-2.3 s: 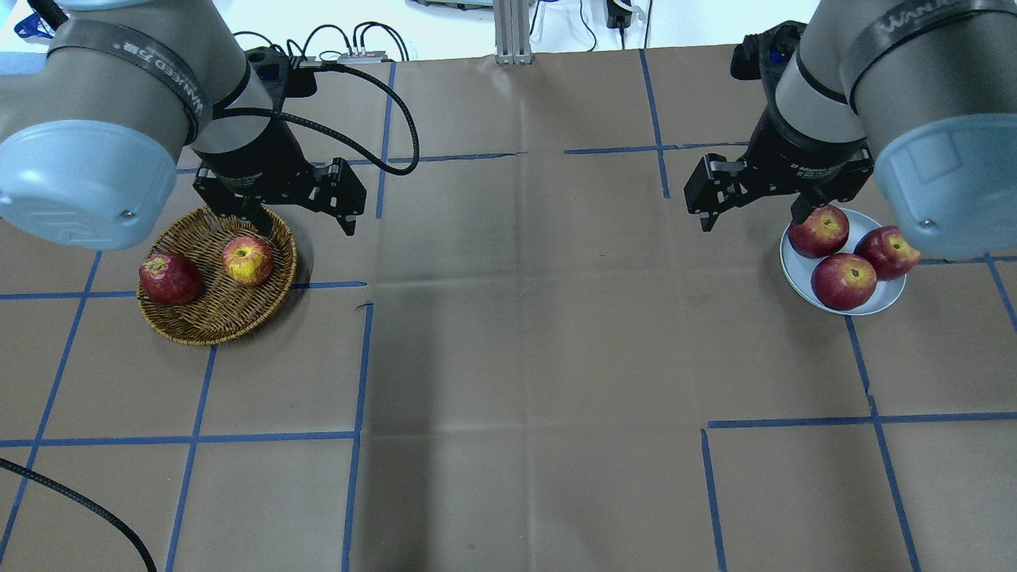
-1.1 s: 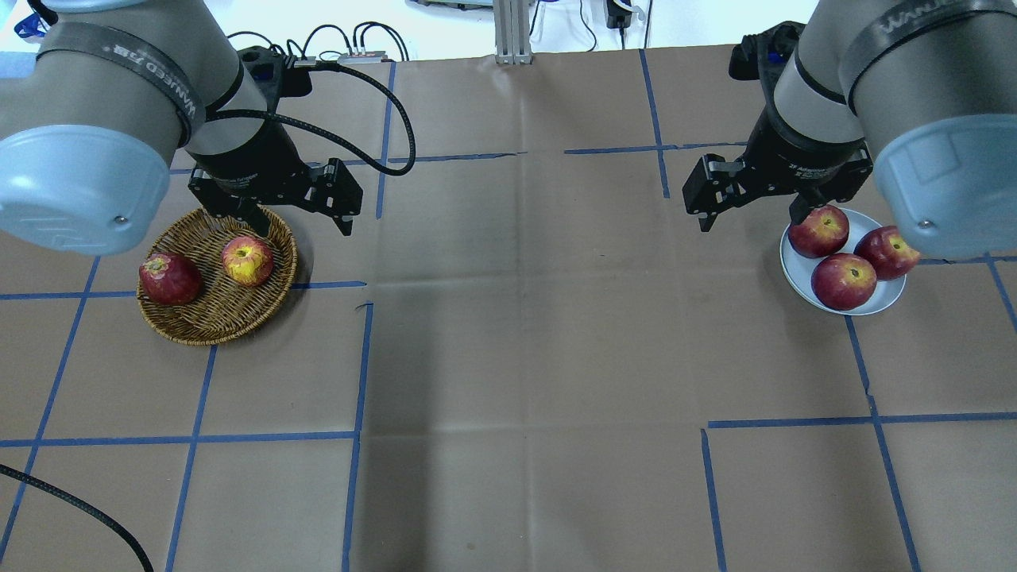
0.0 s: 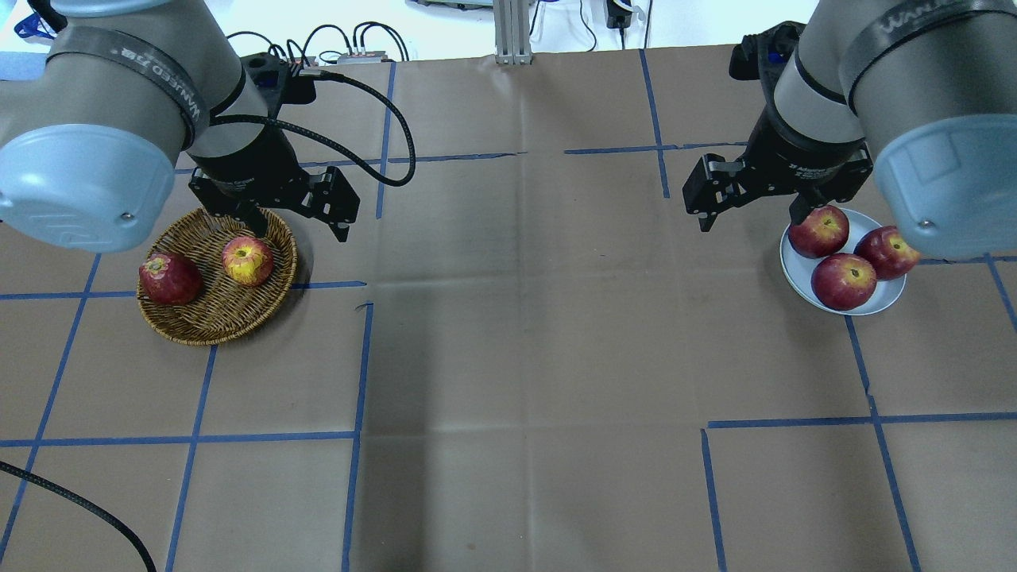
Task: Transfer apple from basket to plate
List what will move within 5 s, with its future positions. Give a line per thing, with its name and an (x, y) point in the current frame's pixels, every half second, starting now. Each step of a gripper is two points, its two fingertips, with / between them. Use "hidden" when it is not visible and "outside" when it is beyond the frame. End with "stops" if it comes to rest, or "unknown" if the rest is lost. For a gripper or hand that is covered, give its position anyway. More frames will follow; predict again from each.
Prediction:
red-yellow apple: (246, 259) (246, 259) (246, 259) (246, 259) (246, 259) (246, 259) (246, 259) (247, 260) (252, 258) (290, 226) (390, 224)
robot's left gripper: (265, 232)/(339, 235) (224, 257)/(288, 269) (218, 247)/(274, 257) (207, 234)/(256, 251) (208, 241)/(254, 257) (215, 245)/(259, 261) (222, 251)/(265, 266) (227, 255)/(269, 270) (237, 259)/(263, 267) (281, 224)/(311, 231) (402, 226)/(435, 228)

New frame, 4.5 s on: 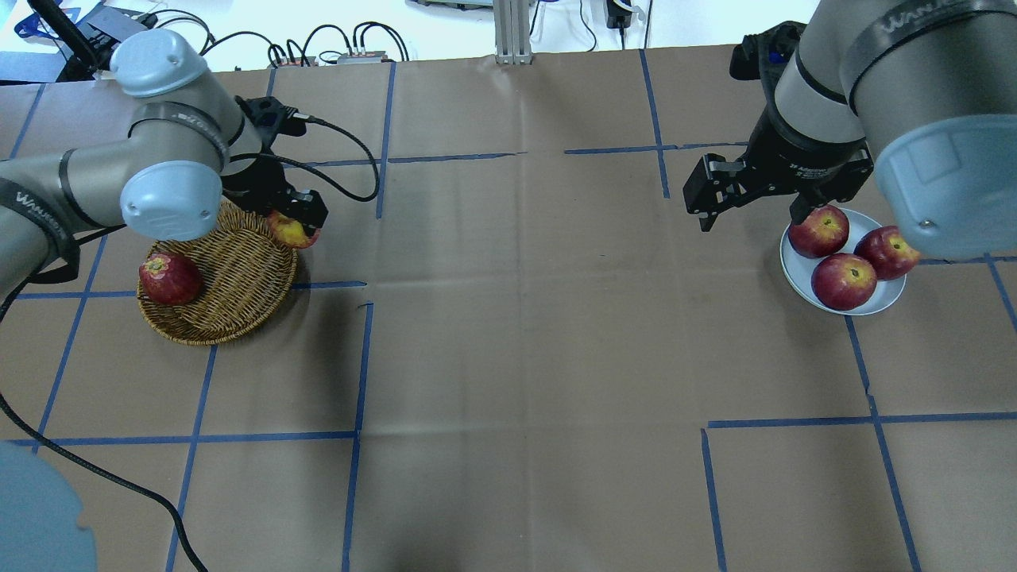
red-yellow apple: (291, 226) (391, 224) (493, 242) (507, 249) (514, 254) stops
robot's left gripper: (282, 224)/(312, 230) (403, 226)/(436, 228) (475, 241)/(506, 243) (490, 249)/(521, 251) (498, 255)/(528, 258) (501, 260)/(531, 264) (492, 256)/(541, 261) (464, 226)/(523, 231) (359, 201)/(428, 206) (274, 215)/(350, 214) (254, 231)/(332, 228)
robot's right gripper: (707, 223)/(790, 217) (707, 223)/(790, 217) (707, 223)/(790, 217) (707, 223)/(791, 217) (707, 222)/(791, 217) (707, 226)/(790, 220) (707, 226)/(791, 221) (707, 225)/(790, 220) (707, 222)/(790, 216) (702, 199)/(786, 194) (619, 175)/(700, 172)

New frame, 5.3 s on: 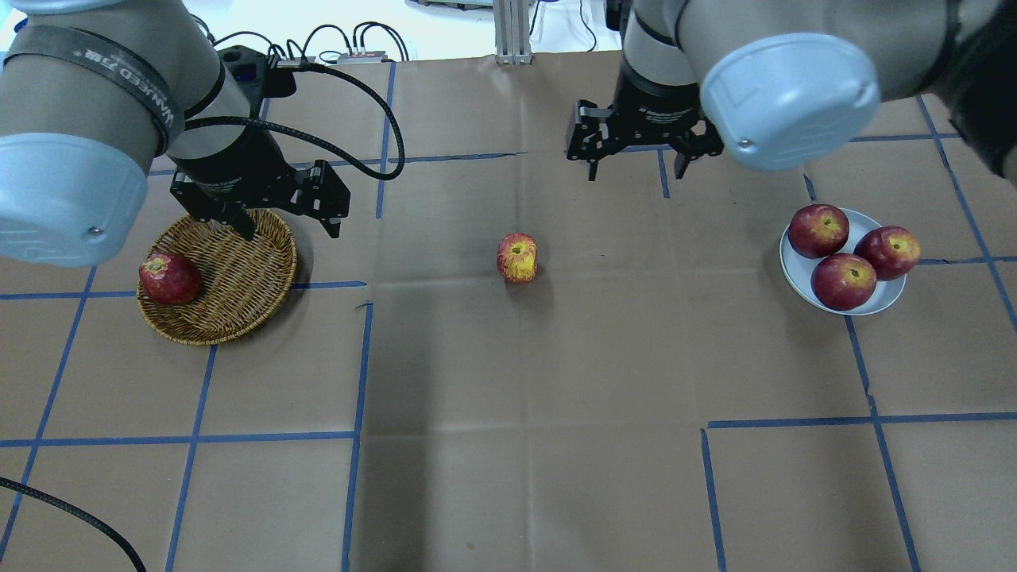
red-yellow apple: (518, 257) (518, 257) (518, 257) (519, 254) (532, 233) (664, 181) (826, 182) (902, 218) (889, 224) stops
robot's right gripper: (540, 179)/(614, 179) (502, 207)/(565, 208) (491, 240)/(547, 241) (495, 260)/(548, 260) (512, 237)/(545, 237) (648, 178)/(686, 173) (831, 198)/(869, 187) (874, 225)/(908, 213) (865, 235)/(898, 224) stops

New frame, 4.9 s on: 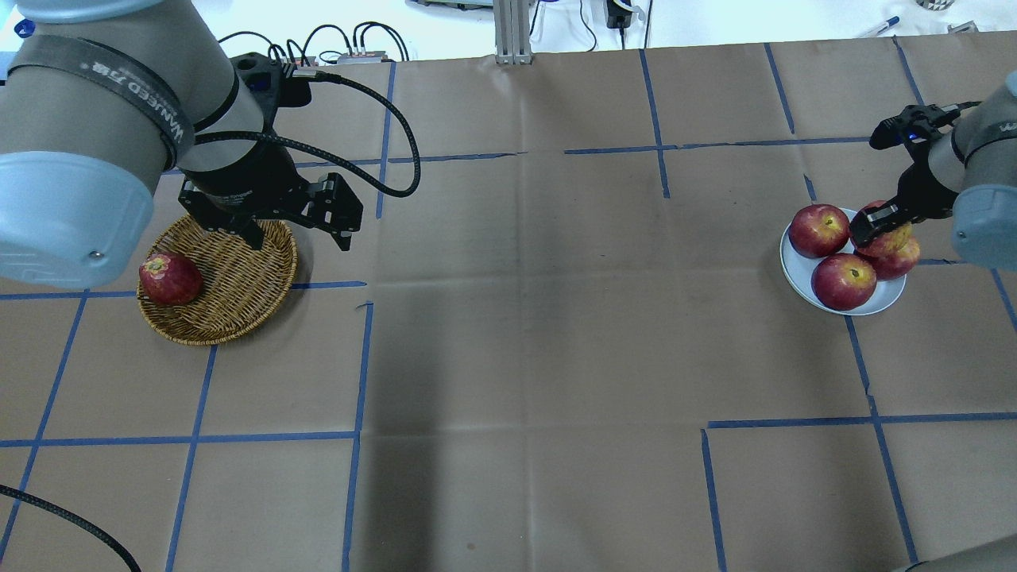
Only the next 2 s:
robot's right gripper: (859, 239)/(891, 229) (856, 236)/(913, 217) (854, 221)/(918, 203) (796, 211)/(872, 203) (709, 223)/(796, 222)

